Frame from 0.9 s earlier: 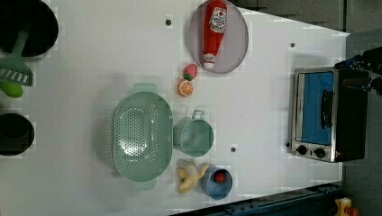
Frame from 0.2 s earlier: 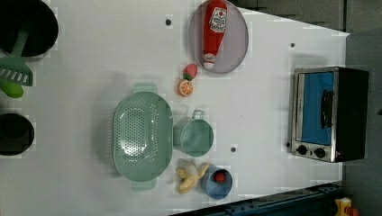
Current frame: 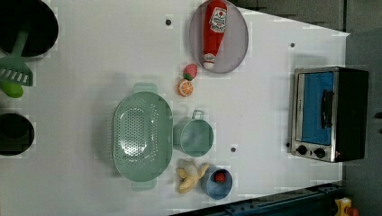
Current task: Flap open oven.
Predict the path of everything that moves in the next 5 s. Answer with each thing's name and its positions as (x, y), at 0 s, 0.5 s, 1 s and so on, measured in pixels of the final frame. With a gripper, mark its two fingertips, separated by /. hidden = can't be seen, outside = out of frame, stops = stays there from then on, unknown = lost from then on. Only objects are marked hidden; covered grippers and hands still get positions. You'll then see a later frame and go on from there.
blue oven door with black handle: (318, 109) (318, 109) (318, 109) (318, 109) (318, 109) (315, 108) (312, 108) (308, 108) (296, 107) (286, 107) (285, 107)
black robot gripper: outside (351, 129)/(352, 132) (348, 122)/(349, 125) (342, 118)/(343, 121) (336, 114)/(337, 117) (327, 112)/(328, 115) (317, 110)/(317, 113) (306, 109)/(306, 112) (288, 107)/(288, 110) (276, 106)/(276, 109) (272, 97)/(273, 100)

